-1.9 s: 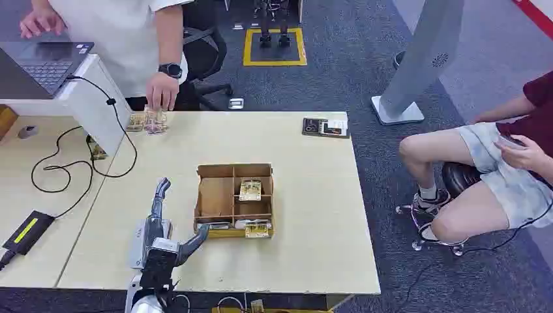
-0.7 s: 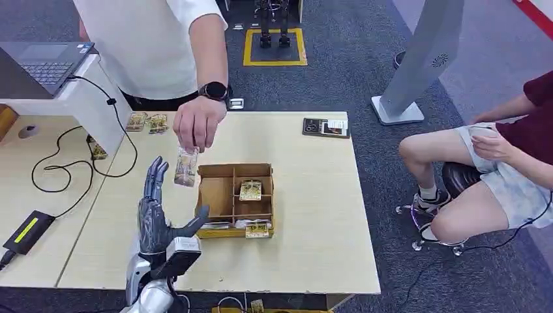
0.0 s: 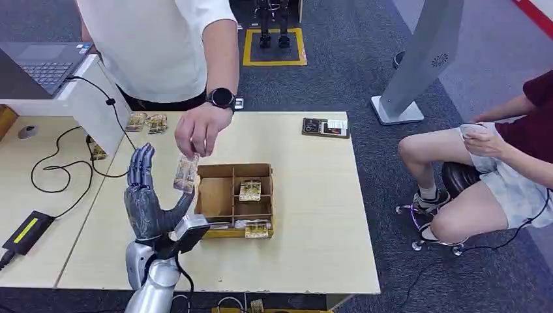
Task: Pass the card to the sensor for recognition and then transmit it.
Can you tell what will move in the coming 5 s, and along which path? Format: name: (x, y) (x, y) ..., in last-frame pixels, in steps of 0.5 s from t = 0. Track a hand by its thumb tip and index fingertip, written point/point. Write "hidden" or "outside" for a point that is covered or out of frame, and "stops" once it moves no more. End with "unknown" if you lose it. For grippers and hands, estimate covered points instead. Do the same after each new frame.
pale illustrated card: (186, 172) (178, 174) (177, 174) (180, 176) (147, 194) (131, 217) hidden hidden (163, 220) (164, 199) (163, 168)
white handheld controller: (476, 133) (476, 132) (474, 136) (464, 165) (471, 197) (468, 203) (465, 203) (463, 199) (477, 173) (477, 136) (470, 109)
robot hand: (191, 191)/(151, 147) (171, 177)/(172, 171) (169, 177)/(171, 170) (174, 179)/(175, 172) (143, 196)/(143, 189) (130, 218)/(128, 211) (144, 224)/(147, 215) (159, 223)/(160, 215) (165, 222)/(166, 214) (164, 201)/(166, 195) (164, 172)/(161, 162)
standing person's right hand (with watch): (182, 150)/(191, 160) (188, 159)/(198, 165) (185, 133)/(188, 137) (183, 112)/(188, 124) (182, 112)/(187, 124) (181, 112)/(187, 124) (183, 112)/(188, 124) (184, 113)/(189, 124) (183, 113)/(189, 124) (182, 114)/(187, 124) (180, 116)/(182, 125)
seated person's hand: (478, 125)/(464, 135) (478, 125)/(464, 134) (476, 129)/(461, 138) (464, 157)/(455, 169) (468, 190)/(463, 200) (465, 196)/(459, 206) (463, 194)/(461, 204) (462, 190)/(461, 200) (476, 167)/(470, 175) (475, 131)/(467, 140) (466, 105)/(459, 114)

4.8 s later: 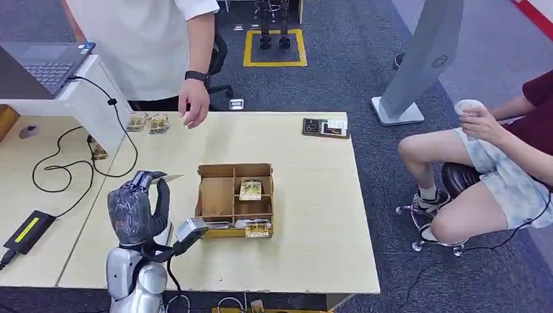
pale illustrated card: (164, 179) (161, 151) (158, 123) stops
white handheld controller: (471, 111) (469, 107) (467, 103) (493, 122) (515, 137) (517, 138) (501, 130) (488, 123) (475, 121) (463, 124) (462, 127)
robot hand: (162, 181)/(163, 175) (167, 159)/(158, 143) (172, 137)/(152, 111) (173, 153)/(135, 119) (182, 190)/(140, 149) (202, 241)/(181, 196) (221, 255)/(215, 212) (234, 245)/(234, 200) (242, 235)/(246, 190) (243, 224)/(248, 180) (240, 223)/(247, 181)
standing person's right hand (with watch): (181, 115)/(185, 125) (177, 117)/(178, 125) (172, 119)/(172, 125) (164, 114)/(168, 122) (155, 116)/(162, 124) (147, 124)/(156, 132) (144, 123)/(154, 135) (143, 123)/(152, 135) (143, 124)/(151, 135) stops
seated person's hand: (467, 106)/(460, 116) (465, 103)/(458, 112) (462, 100)/(455, 107) (498, 116)/(481, 123) (524, 129)/(502, 136) (519, 131)/(506, 140) (496, 123)/(492, 134) (482, 116)/(477, 127) (469, 114)/(463, 124) (458, 117)/(451, 125) (456, 121)/(450, 129)

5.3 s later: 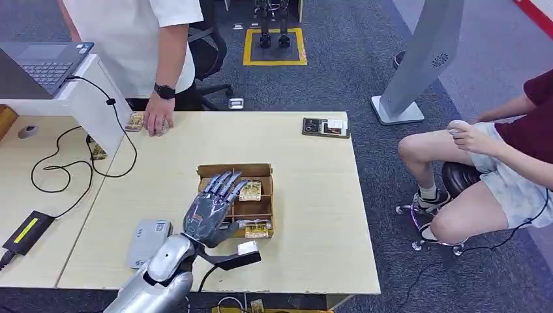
gold illustrated card: hidden hidden hidden hidden (213, 225) (213, 222) (212, 218) (213, 215) (215, 208) (216, 201) (205, 170)
white handheld controller: (461, 130) (467, 130) (477, 134) (473, 140) (470, 145) (469, 147) (470, 145) (470, 136) (466, 122) (462, 108) (456, 100)
robot hand: (239, 224)/(246, 182) (237, 225)/(245, 183) (226, 222)/(235, 184) (222, 224)/(233, 186) (218, 225)/(230, 190) (217, 221)/(224, 202) (215, 220)/(219, 210) (214, 218)/(219, 209) (212, 210)/(216, 202) (210, 203)/(214, 195) (198, 171)/(201, 163)
standing person's right hand (with watch): (145, 127)/(152, 135) (145, 127)/(152, 135) (145, 127)/(152, 135) (145, 127)/(152, 135) (145, 126)/(152, 135) (146, 127)/(153, 135) (146, 127)/(152, 135) (153, 128)/(159, 135) (169, 129)/(175, 137) (186, 130)/(191, 139) (195, 132)/(198, 142)
seated person's hand: (455, 124)/(449, 131) (461, 125)/(455, 131) (470, 127)/(466, 135) (467, 134)/(462, 142) (464, 140)/(459, 147) (463, 142)/(458, 149) (465, 139)/(459, 146) (468, 128)/(460, 136) (464, 117)/(456, 124) (460, 105)/(452, 111) (454, 97)/(447, 105)

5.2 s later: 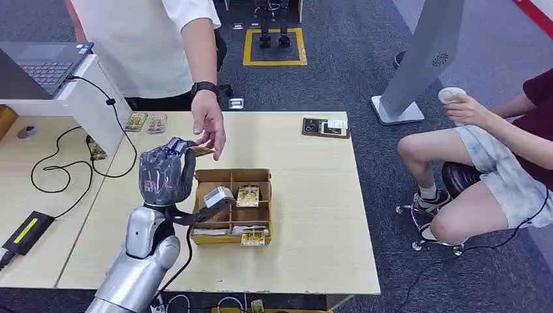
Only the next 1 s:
gold illustrated card: (197, 151) (188, 137) hidden
white handheld controller: (453, 98) (463, 89) (468, 96)
robot hand: (190, 152)/(194, 144) (186, 142)/(182, 127) (204, 150)/(171, 102)
standing person's right hand (with watch): (196, 132)/(198, 144) (196, 130)/(194, 138) (168, 107)/(172, 113)
seated person's hand: (452, 95)/(444, 104) (460, 87)/(452, 96) (464, 93)/(457, 102)

